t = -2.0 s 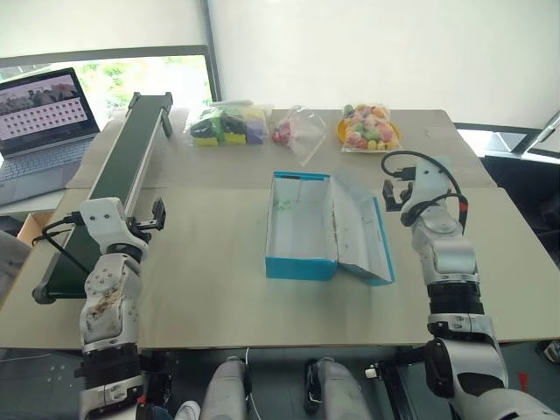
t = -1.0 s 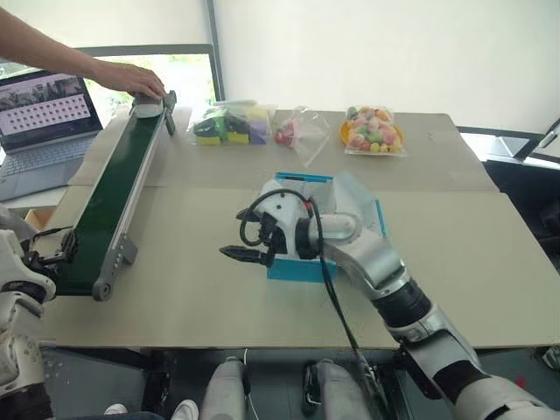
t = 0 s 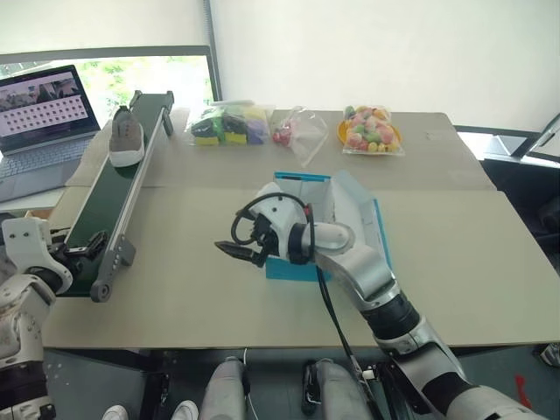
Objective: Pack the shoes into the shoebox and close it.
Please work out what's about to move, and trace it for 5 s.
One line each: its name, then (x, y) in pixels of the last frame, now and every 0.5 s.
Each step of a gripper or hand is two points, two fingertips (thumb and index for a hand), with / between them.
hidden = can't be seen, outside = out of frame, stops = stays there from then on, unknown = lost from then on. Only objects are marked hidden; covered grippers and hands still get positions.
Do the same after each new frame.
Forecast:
grey shoe with white sole: (126, 139) (114, 166) (98, 199) (101, 194) (139, 148) (236, 155) (245, 156) (252, 157) (272, 142) (318, 216) (312, 227)
left gripper: (59, 240)/(104, 233) (59, 240)/(104, 233) (63, 240)/(105, 234) (81, 226)/(115, 221) (121, 190)/(152, 182) (213, 194)/(241, 191) (221, 195)/(250, 194) (227, 195)/(257, 196) (233, 203)/(262, 213) (235, 208)/(264, 219) (224, 207)/(255, 217)
right gripper: (214, 243)/(236, 213) (218, 242)/(240, 213) (215, 242)/(238, 213) (218, 227)/(243, 201) (225, 188)/(253, 179) (256, 158)/(273, 157) (257, 158)/(275, 155) (256, 158)/(276, 153) (277, 141)/(291, 136) (319, 212)/(327, 206) (306, 216)/(316, 208)

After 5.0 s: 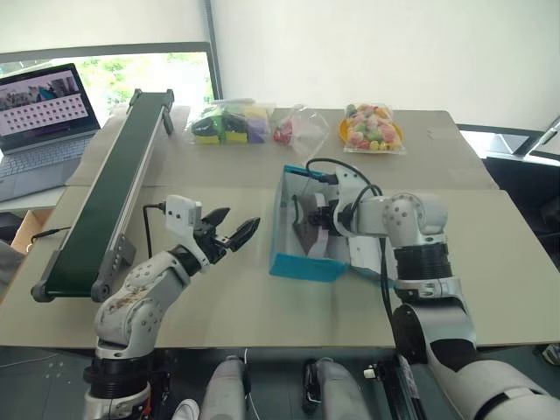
grey shoe with white sole: hidden hidden hidden hidden (146, 103) (141, 116) (130, 139) (119, 163) (105, 193) (98, 216) (104, 217)
left gripper: (230, 207)/(260, 218) (142, 202)/(179, 202) (85, 209)/(129, 202) (83, 219)/(127, 212) (81, 229)/(125, 222) (78, 233)/(121, 226) (69, 233)/(113, 225) (60, 232)/(104, 225) (62, 229)/(106, 223) (80, 218)/(114, 226) (96, 220)/(110, 243)
right gripper: (308, 219)/(318, 212) (270, 178)/(287, 160) (234, 208)/(255, 180) (233, 221)/(254, 192) (233, 233)/(253, 203) (233, 238)/(254, 208) (235, 238)/(256, 209) (236, 237)/(258, 210) (235, 235)/(257, 208) (238, 227)/(261, 202) (240, 213)/(264, 189)
human hand: outside outside outside outside (132, 81)/(136, 71) (54, 128)/(64, 113) outside outside outside outside outside

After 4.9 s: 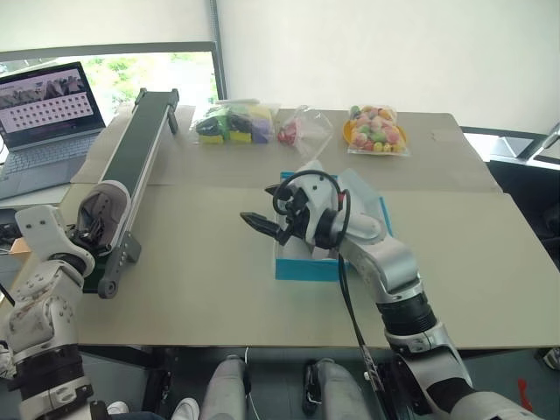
grey shoe with white sole: (103, 217) (109, 214) (142, 184) (229, 171) (248, 175) (249, 173) (261, 175) (285, 198) (289, 226) (289, 235) (293, 236)
left gripper: (96, 220)/(109, 242) (97, 222)/(116, 244) (132, 196)/(150, 220) (217, 182)/(226, 211) (235, 183)/(242, 213) (236, 185)/(246, 210) (238, 196)/(252, 196) (236, 213)/(251, 221) (238, 222)/(253, 233) (241, 224)/(257, 234) (242, 220)/(257, 231)
right gripper: (240, 213)/(264, 189) (240, 213)/(264, 188) (240, 193)/(267, 180) (234, 172)/(259, 169) (251, 166)/(268, 164) (261, 167)/(275, 163) (274, 166)/(287, 161) (294, 184)/(305, 173) (293, 212)/(302, 199) (279, 226)/(293, 213) (280, 174)/(292, 168)

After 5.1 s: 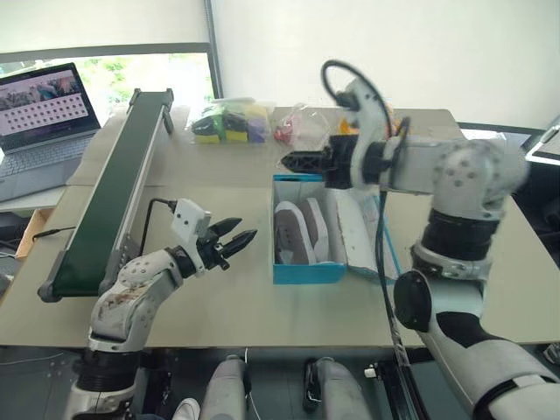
grey shoe with white sole: (312, 231) (312, 231) (312, 231) (321, 225) (316, 223) (318, 223) (320, 224) (320, 224) (320, 224) (317, 221) (314, 218)
grey shoe with white sole: (294, 236) (294, 236) (294, 236) (306, 234) (301, 233) (303, 232) (305, 232) (305, 232) (305, 232) (302, 230) (301, 227)
blue shoebox with hinged lid: (330, 229) (330, 229) (330, 229) (339, 221) (331, 221) (332, 221) (335, 222) (336, 222) (336, 222) (333, 219) (329, 213)
left gripper: (242, 219)/(257, 230) (258, 217)/(271, 229) (261, 217)/(273, 230) (257, 218)/(270, 230) (255, 215)/(267, 228) (255, 215)/(267, 229) (255, 216)/(267, 229) (253, 215)/(265, 228) (250, 213)/(263, 226) (248, 209)/(261, 222) (246, 206)/(259, 219)
right gripper: (281, 161)/(292, 157) (350, 294)/(364, 287) (360, 290)/(368, 282) (409, 244)/(416, 244) (391, 238)/(397, 236) (390, 241)/(396, 237) (391, 241)/(398, 236) (390, 247)/(397, 244) (377, 264)/(384, 261) (369, 253)/(376, 250) (410, 227)/(416, 225)

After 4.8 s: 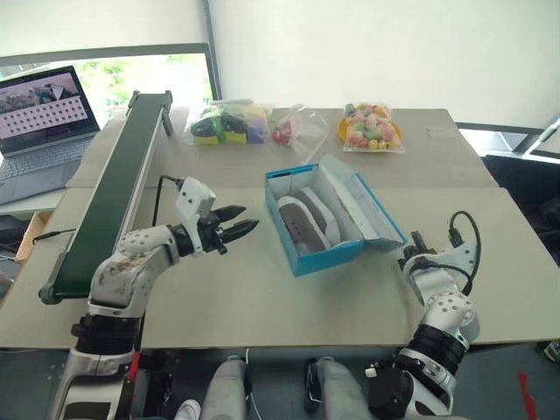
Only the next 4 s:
blue shoebox with hinged lid: (331, 215) (326, 210) (321, 211) (319, 211) (306, 211) (291, 212) (284, 213) (284, 215) (290, 217)
left gripper: (246, 207)/(259, 220) (246, 204)/(260, 217) (246, 203)/(260, 216) (247, 204)/(260, 217) (247, 205)/(260, 218) (247, 205)/(260, 218) (239, 206)/(253, 219) (221, 208)/(237, 219) (213, 208)/(230, 219)
right gripper: (411, 234)/(417, 232) (408, 217)/(415, 215) (404, 223)/(411, 222) (391, 229)/(397, 227) (356, 206)/(362, 204) (316, 176)/(321, 175) (285, 180)/(289, 175) (268, 205)/(266, 193) (272, 213)/(263, 199)

